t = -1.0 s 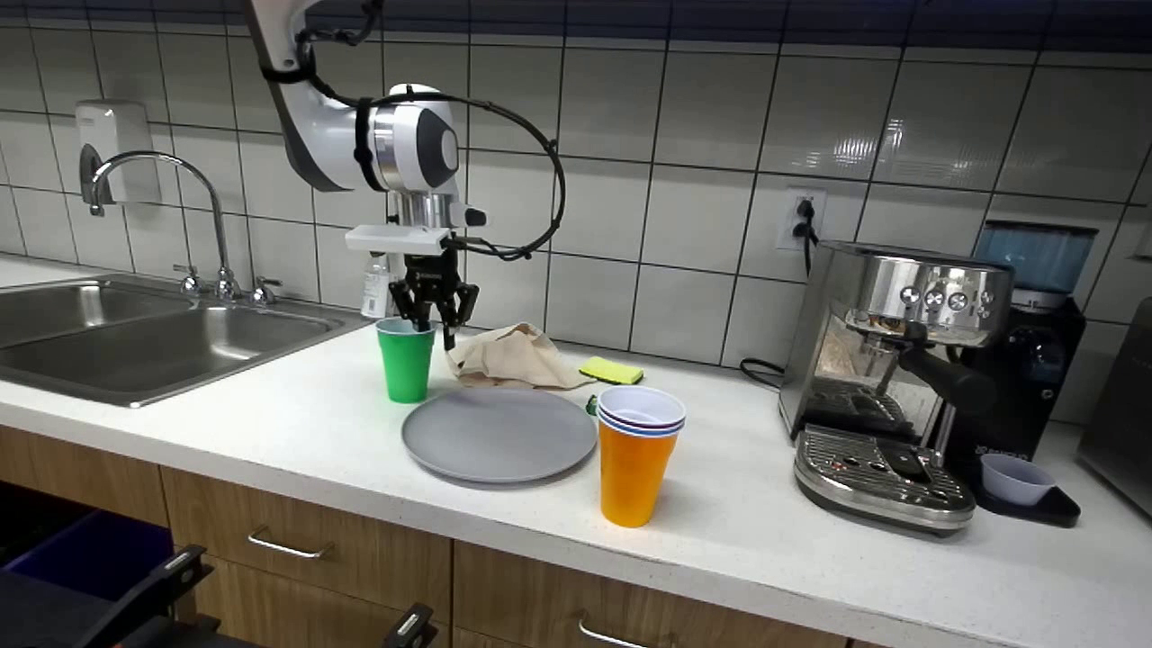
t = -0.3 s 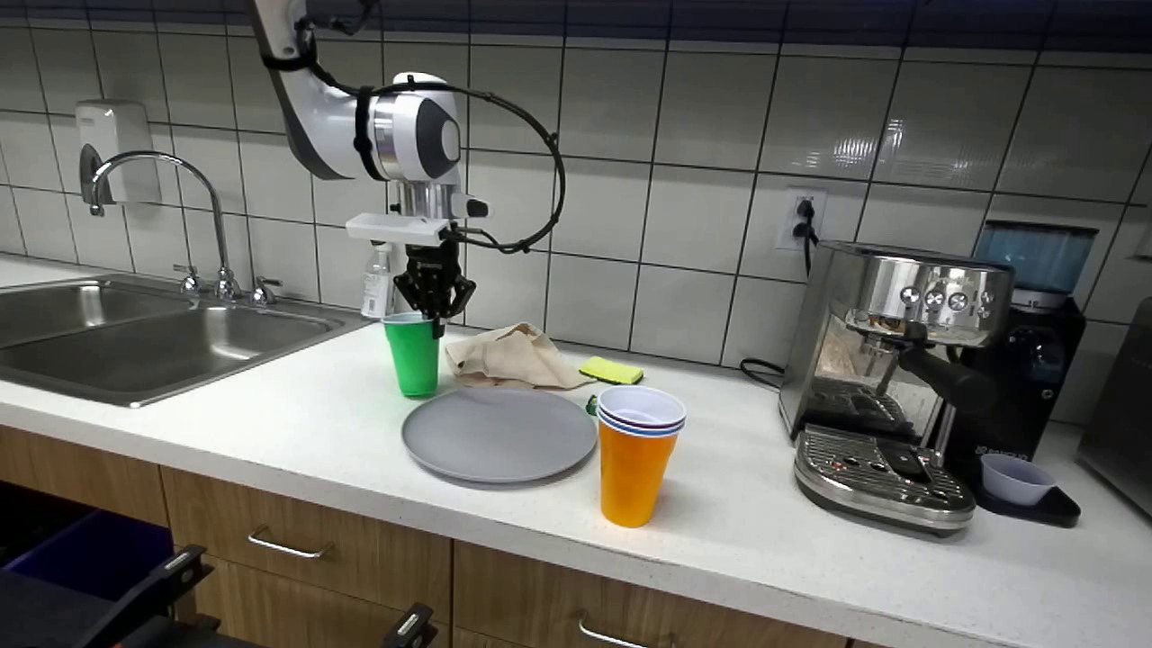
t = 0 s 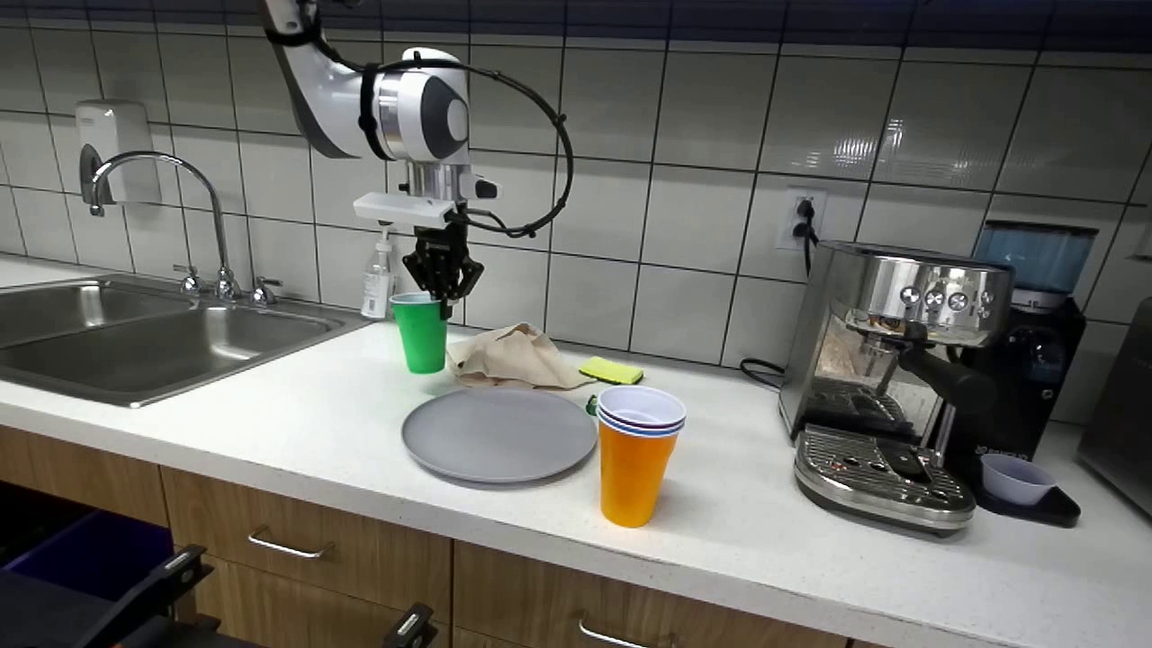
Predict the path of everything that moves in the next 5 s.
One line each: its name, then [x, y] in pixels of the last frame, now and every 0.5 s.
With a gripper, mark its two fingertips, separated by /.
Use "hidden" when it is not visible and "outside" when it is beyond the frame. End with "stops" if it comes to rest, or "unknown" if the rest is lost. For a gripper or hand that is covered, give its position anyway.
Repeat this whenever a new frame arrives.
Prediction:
green plastic cup: [421, 333] [450, 295] [481, 272] [517, 265] [553, 271] [588, 284] [617, 298] [637, 314] [639, 331] [639, 339] [640, 346]
gripper: [446, 320]/[444, 319] [476, 281]/[473, 281] [509, 258]/[506, 258] [546, 249]/[543, 248] [584, 248]/[581, 247] [620, 260]/[617, 260] [657, 278]/[654, 277] [675, 296]/[672, 295] [678, 312]/[674, 311] [678, 322]/[674, 321] [679, 331]/[675, 330]

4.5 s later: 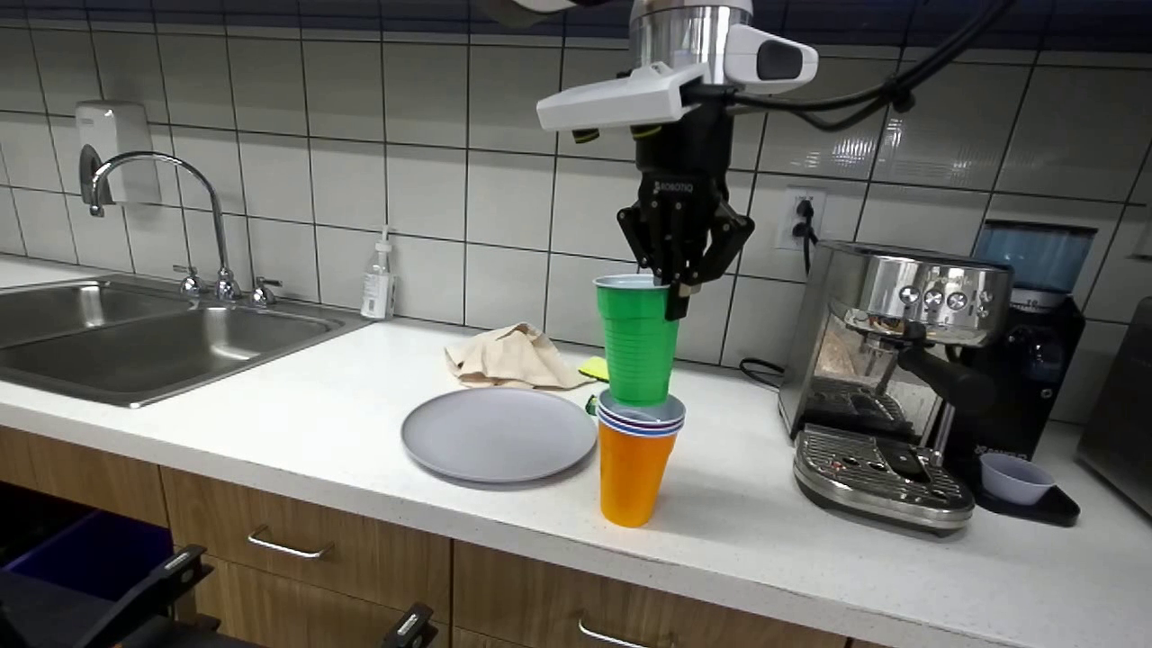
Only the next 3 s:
green plastic cup: [639, 338] [640, 345] [640, 353] [640, 373] [635, 445] stops
gripper: [678, 321]/[674, 320] [679, 330]/[676, 329] [678, 338]/[674, 336] [681, 343]/[674, 341] [706, 351]/[657, 335] [721, 343]/[646, 321] [710, 332]/[638, 312]

